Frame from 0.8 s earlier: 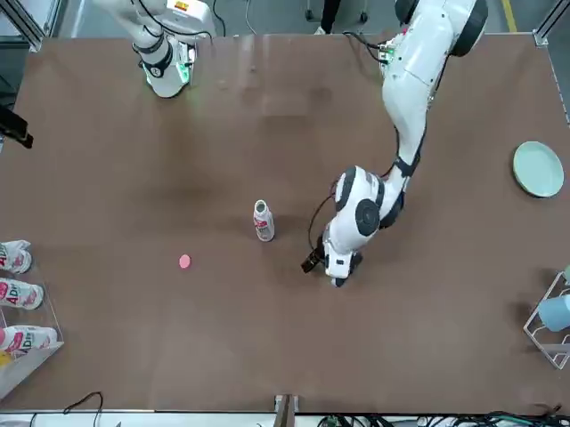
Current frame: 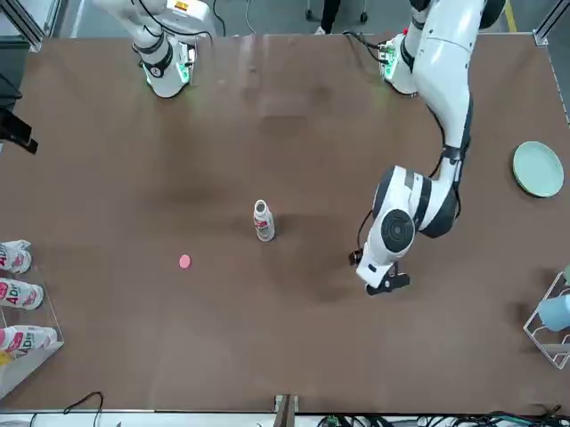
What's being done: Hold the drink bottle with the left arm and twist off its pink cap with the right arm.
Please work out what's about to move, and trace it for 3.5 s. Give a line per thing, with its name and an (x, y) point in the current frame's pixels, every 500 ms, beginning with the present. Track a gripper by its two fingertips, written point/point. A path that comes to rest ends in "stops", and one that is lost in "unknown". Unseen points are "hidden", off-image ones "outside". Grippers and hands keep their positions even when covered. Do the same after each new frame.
right gripper: (370, 291)/(403, 279) (388, 289)/(425, 281) (419, 287)/(461, 278) (462, 282)/(510, 271) (505, 270)/(560, 255) outside outside outside

